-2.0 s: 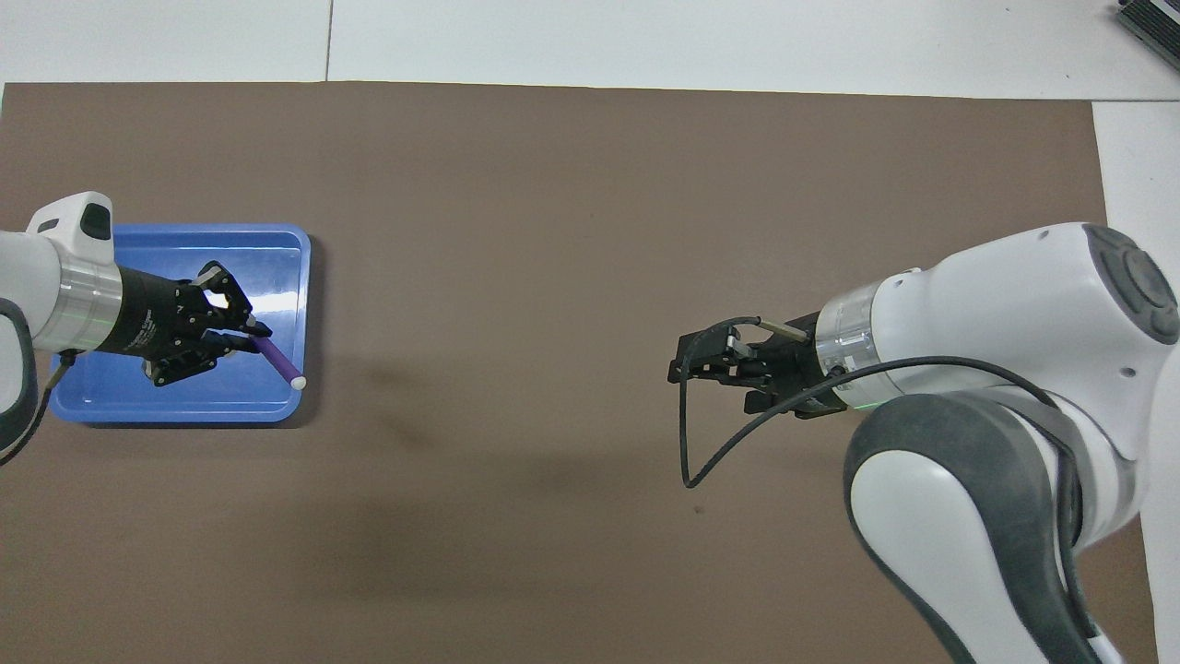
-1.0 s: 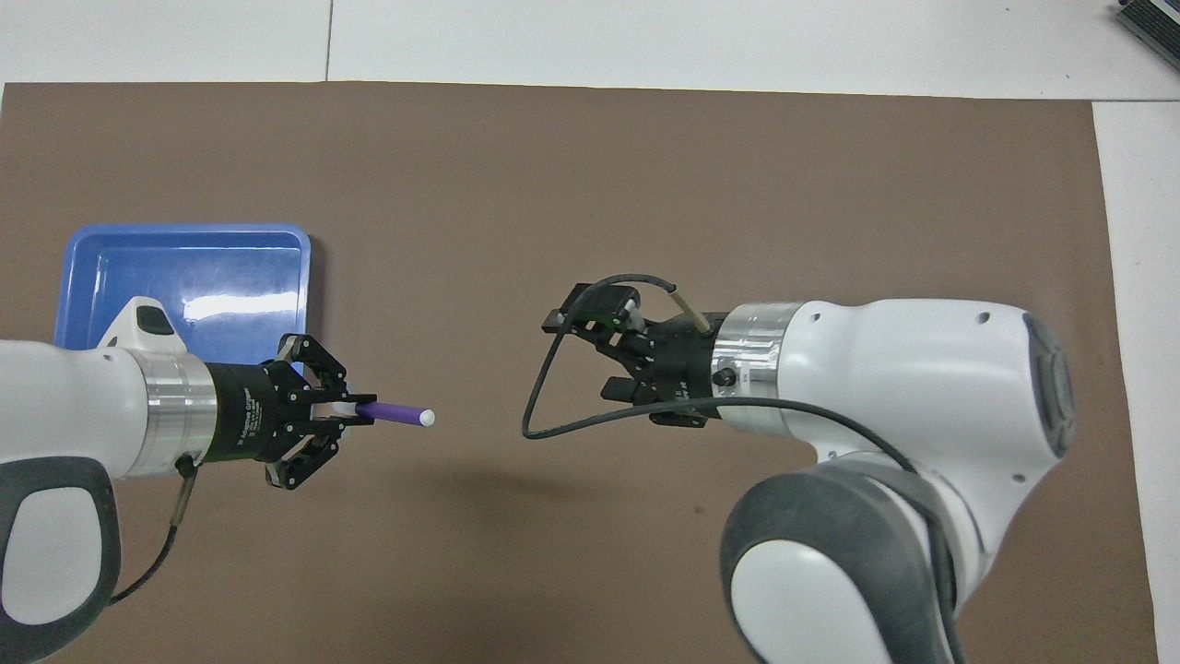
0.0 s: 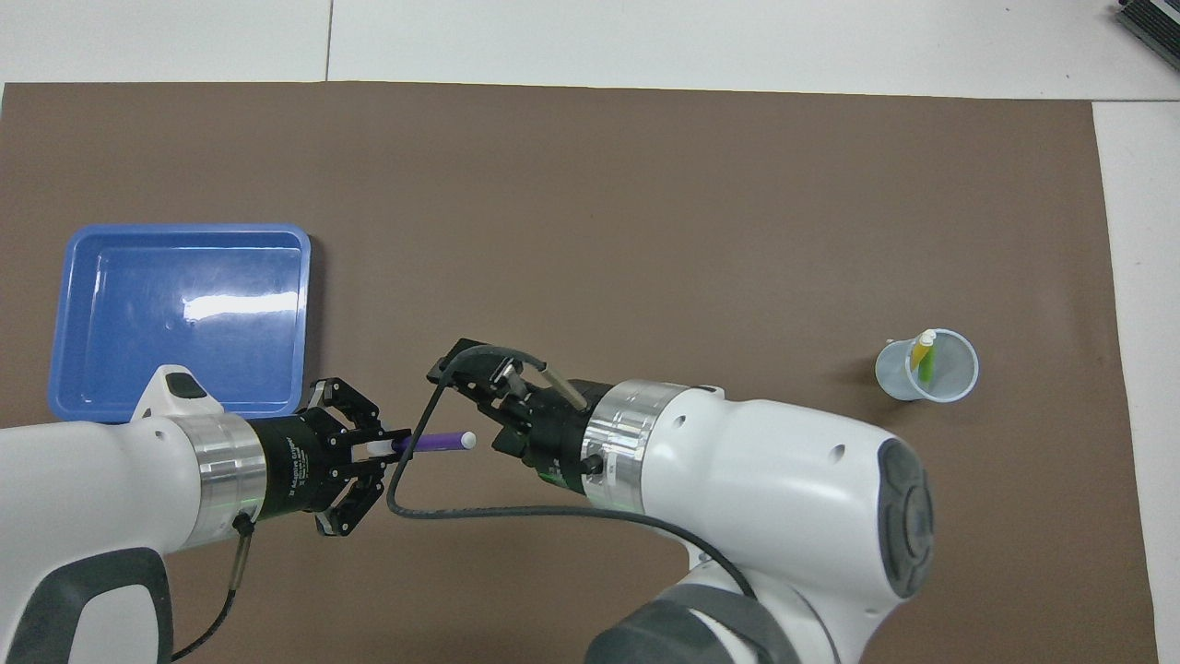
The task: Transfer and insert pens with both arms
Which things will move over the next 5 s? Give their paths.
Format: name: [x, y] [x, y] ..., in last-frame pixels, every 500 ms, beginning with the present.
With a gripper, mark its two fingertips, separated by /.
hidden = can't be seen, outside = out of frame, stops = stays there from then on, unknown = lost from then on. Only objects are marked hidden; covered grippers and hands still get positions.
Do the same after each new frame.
purple pen: [420, 444] [424, 448] [424, 448] [425, 447] [438, 442] [568, 440] [748, 440] hidden hidden hidden hidden
robot's left gripper: [407, 437]/[409, 454] [407, 438]/[408, 455] [405, 438]/[407, 455] [403, 437]/[404, 454] [401, 418]/[401, 481] [364, 431]/[332, 515] [259, 469]/[198, 529] [162, 477]/[85, 521] [98, 430]/[13, 477] [70, 395]/outside [63, 375]/outside
robot's right gripper: [481, 460]/[419, 403] [488, 460]/[435, 413] [465, 452]/[441, 432] [459, 447]/[447, 437] [501, 432]/[488, 423] [629, 417]/[615, 414] [776, 421]/[762, 425] [873, 393]/[863, 405] [950, 346]/[944, 360] [934, 345]/[928, 359] [926, 350]/[921, 364]

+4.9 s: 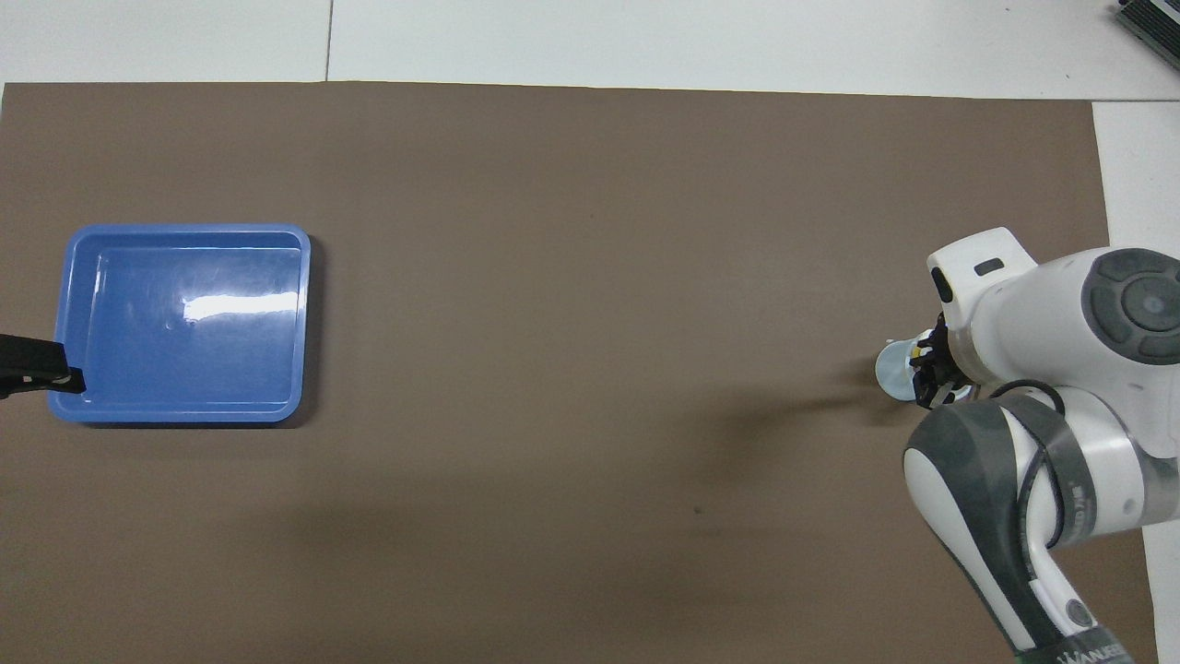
robot's left gripper: [67, 380]/outside [50, 358]/outside [15, 327]/outside [48, 312]/outside [116, 309]/[13, 339] [140, 305]/[40, 333] [127, 304]/[26, 324] [111, 303]/[10, 314] stops
robot's right gripper: [925, 349]/[920, 363] [930, 356]/[924, 369] [917, 356]/[912, 369] [922, 345]/[903, 385] [951, 331]/[918, 398] [1002, 344]/[958, 413] [1059, 355]/[1000, 423] [1039, 364]/[969, 419] [1029, 354]/[954, 401] [1018, 349]/[937, 382] [1028, 349]/[946, 382]

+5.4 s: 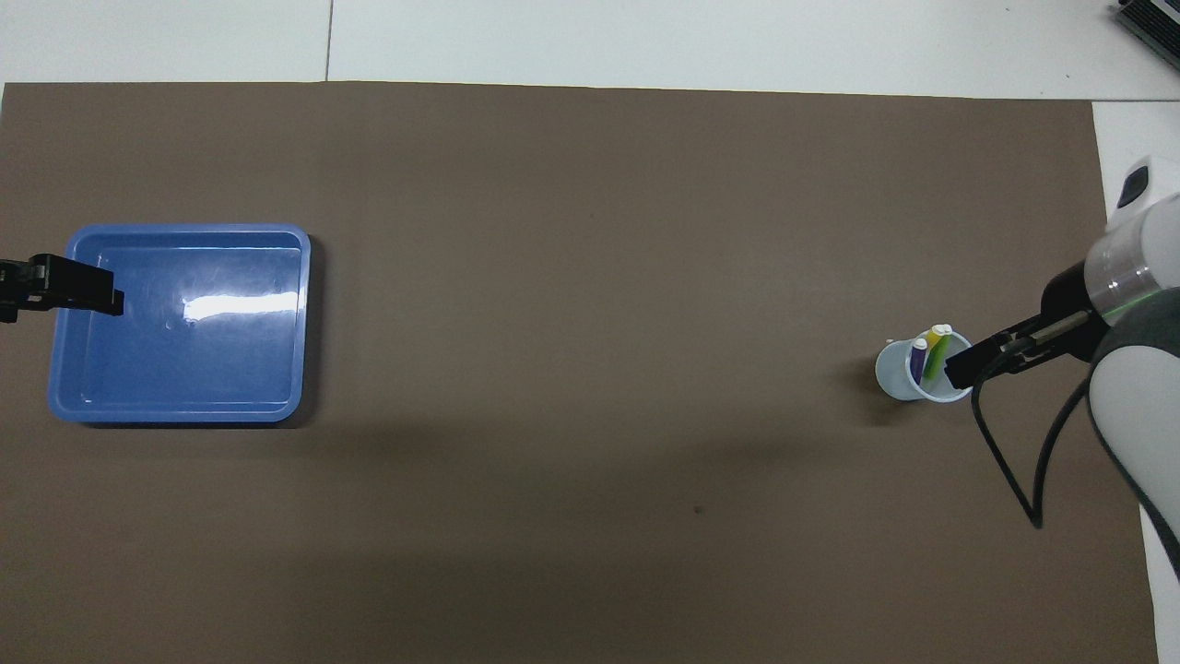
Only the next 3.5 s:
robot's right gripper: [1039, 345]/[956, 376] [1041, 307]/[957, 338] [1044, 294]/[957, 322] [1036, 301]/[944, 317] [1034, 303]/[943, 315] [1046, 303]/[955, 312] [1038, 307]/[947, 308] [1052, 302]/[963, 309]

